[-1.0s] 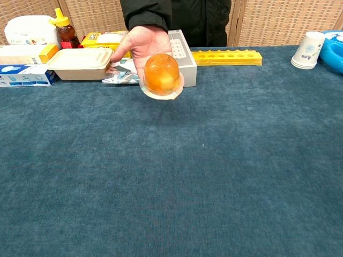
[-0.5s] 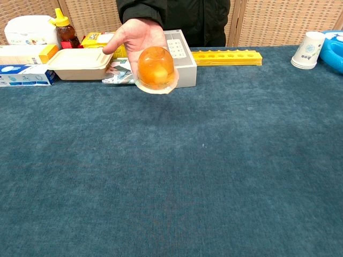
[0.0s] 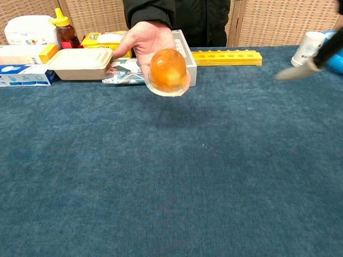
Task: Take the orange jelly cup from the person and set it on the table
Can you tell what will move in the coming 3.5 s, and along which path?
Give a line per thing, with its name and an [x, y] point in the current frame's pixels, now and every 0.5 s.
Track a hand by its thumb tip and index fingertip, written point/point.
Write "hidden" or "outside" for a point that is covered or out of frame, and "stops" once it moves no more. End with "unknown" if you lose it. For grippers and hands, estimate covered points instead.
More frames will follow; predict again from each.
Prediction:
orange jelly cup: [168, 72] [170, 71] [169, 68] [166, 50] [234, 41] [263, 78] [258, 107] [257, 111]
human hand (left): [114, 56]/[155, 88] [113, 54]/[157, 87] [111, 51]/[156, 85] [106, 50]/[155, 77] [108, 47]/[155, 75] [105, 44]/[150, 73] [101, 42]/[145, 72] [102, 43]/[145, 72]
five-fingered robot hand (right): [277, 78]/[279, 0] [184, 85]/[150, 36] [173, 82]/[153, 47] [167, 64]/[152, 30] [235, 55]/[220, 23] [264, 88]/[252, 63] [271, 107]/[252, 66] outside

